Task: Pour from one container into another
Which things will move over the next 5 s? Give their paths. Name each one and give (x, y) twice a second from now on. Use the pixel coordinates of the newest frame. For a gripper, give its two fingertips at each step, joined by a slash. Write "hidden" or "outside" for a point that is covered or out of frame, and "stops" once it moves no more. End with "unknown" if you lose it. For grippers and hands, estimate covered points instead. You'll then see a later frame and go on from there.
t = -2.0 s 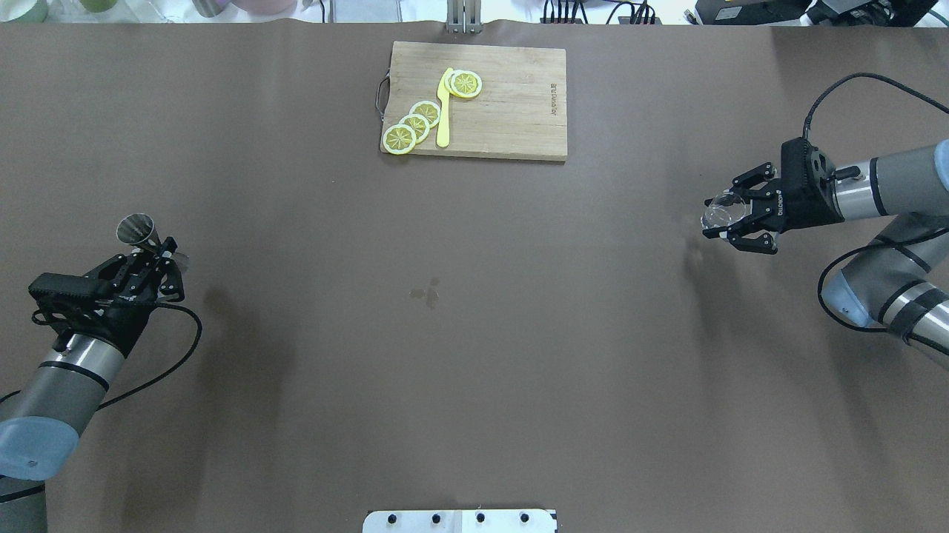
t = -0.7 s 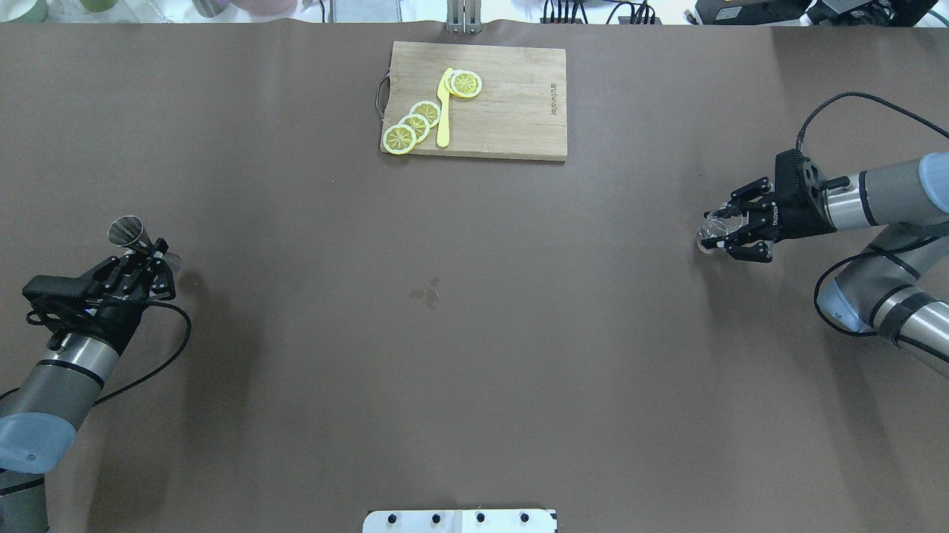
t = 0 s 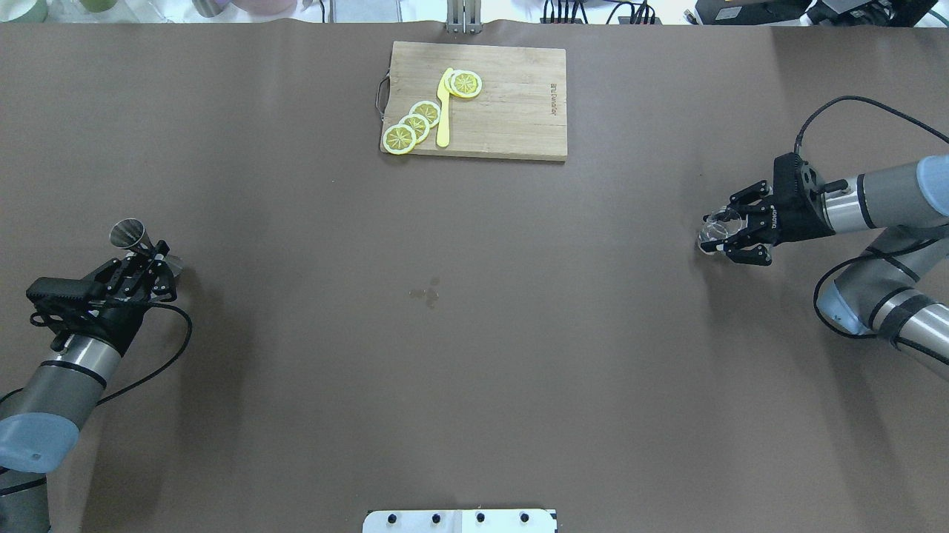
robot's left gripper: (153, 241)/(165, 242) (153, 242)/(165, 243) (150, 242)/(162, 243) (151, 242)/(163, 243) (151, 242)/(164, 243) (148, 242)/(167, 243) (142, 243)/(172, 245) (135, 244)/(175, 247) (129, 246)/(174, 250) (132, 262)/(183, 268) (122, 281)/(172, 290)
robot's right gripper: (702, 246)/(704, 222) (701, 247)/(703, 223) (702, 251)/(704, 219) (705, 256)/(709, 211) (710, 248)/(713, 202) (725, 231)/(727, 185) (745, 189)/(754, 146) (782, 123)/(807, 88) (863, 62)/(914, 34) (921, 71)/outside outside

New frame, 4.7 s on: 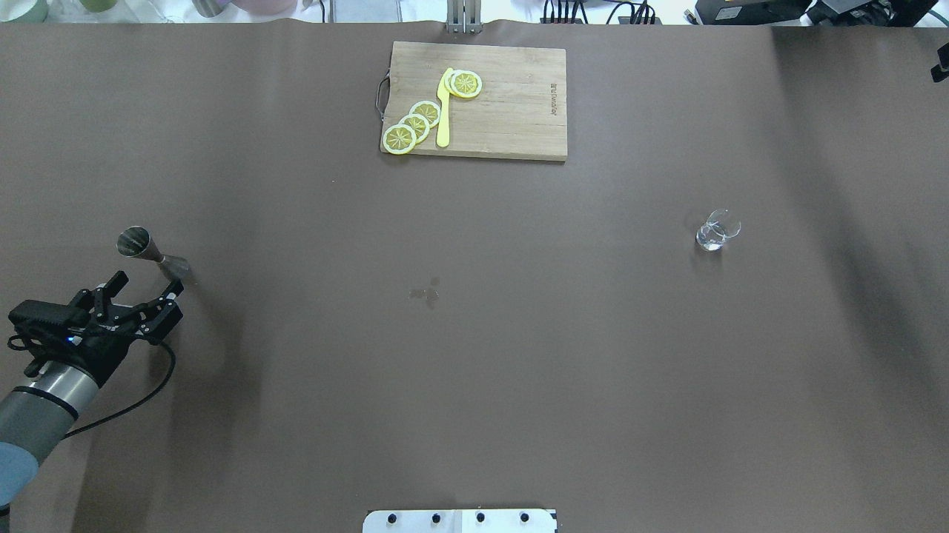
robot's left gripper: (128, 273)/(180, 281) (113, 289)/(163, 300) (64, 321)/(110, 333) (14, 353)/(55, 361) outside/(11, 358) outside/(0, 332) outside/(5, 334) outside outside outside outside
robot's right gripper: (938, 78)/outside outside outside outside outside outside stops

